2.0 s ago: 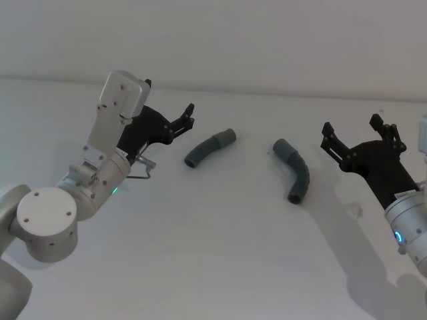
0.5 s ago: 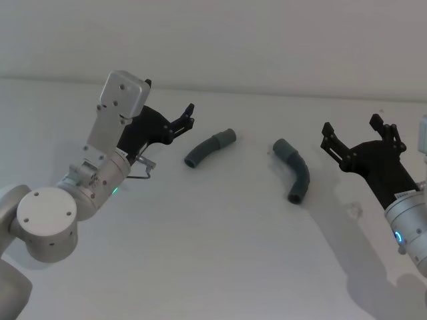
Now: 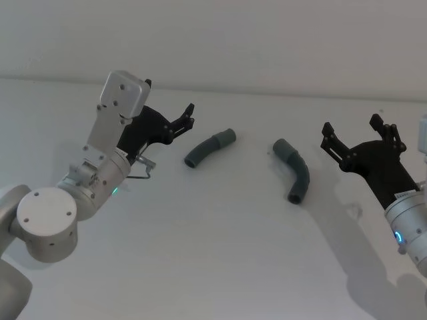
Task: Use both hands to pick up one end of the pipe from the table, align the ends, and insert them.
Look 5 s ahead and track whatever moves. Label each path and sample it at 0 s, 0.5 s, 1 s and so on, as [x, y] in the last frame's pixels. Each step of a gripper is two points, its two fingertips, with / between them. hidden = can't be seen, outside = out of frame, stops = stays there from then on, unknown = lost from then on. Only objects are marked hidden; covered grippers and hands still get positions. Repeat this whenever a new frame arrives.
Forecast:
robot's left gripper: [151, 82]/[191, 107] [156, 80]/[195, 106] [180, 80]/[215, 107] [195, 97]/[226, 123] [201, 112]/[230, 138] [200, 118]/[229, 144] [197, 120]/[226, 145] [202, 126]/[229, 152] [202, 129]/[229, 156] stops
robot's right gripper: [326, 124]/[373, 115] [324, 123]/[370, 113] [319, 129]/[364, 116] [308, 137]/[350, 123] [296, 141]/[337, 125] [291, 148]/[330, 132] [286, 154]/[323, 138] [283, 158]/[320, 142] [283, 162]/[319, 145] [283, 163]/[319, 147] [281, 168]/[316, 152]

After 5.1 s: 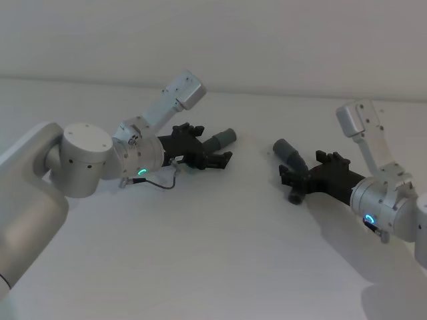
gray hose with white connector: [213, 145] [213, 145] [213, 144] [213, 144] [218, 132] [228, 117] [238, 111] [248, 112] [253, 118] [255, 125] [256, 128]
gray hose with gray socket: [297, 169] [297, 169] [299, 169] [299, 168] [307, 156] [321, 141] [339, 128] [360, 122] [372, 124] [360, 130] [358, 138]
robot's left gripper: [203, 130]/[229, 156] [208, 135]/[226, 153] [211, 140]/[220, 149] [211, 140]/[220, 148] [216, 127]/[225, 137] [227, 109]/[234, 122] [238, 102]/[242, 118] [247, 103]/[247, 120] [254, 108]/[250, 125] [257, 116]/[250, 132] [258, 121]/[250, 135]
robot's right gripper: [281, 168]/[316, 152] [284, 167]/[310, 156] [293, 165]/[302, 160] [294, 164]/[302, 161] [301, 152]/[308, 148] [315, 135]/[322, 130] [334, 126]/[340, 119] [357, 123]/[362, 114] [373, 127]/[376, 118] [357, 134]/[360, 125] [349, 138]/[353, 129]

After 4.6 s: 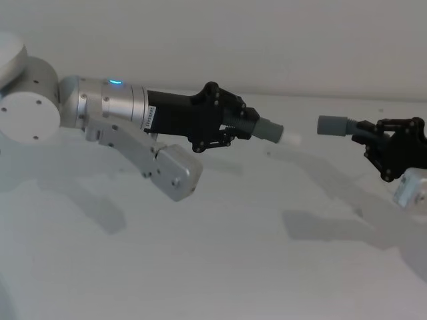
gray hose with gray socket: [358, 131] [358, 140] [358, 148] [356, 151] [351, 150] [352, 147] [356, 141] [351, 151] [345, 158] [340, 160] [337, 158]
robot's right gripper: [353, 135]/[357, 126] [350, 139]/[355, 130] [356, 155]/[361, 146] [353, 155]/[358, 146] [346, 151]/[352, 142] [349, 150]/[354, 140] [354, 141]/[360, 132] [347, 154]/[352, 144] [341, 160]/[345, 151] [336, 163]/[341, 154] [332, 161]/[336, 152]

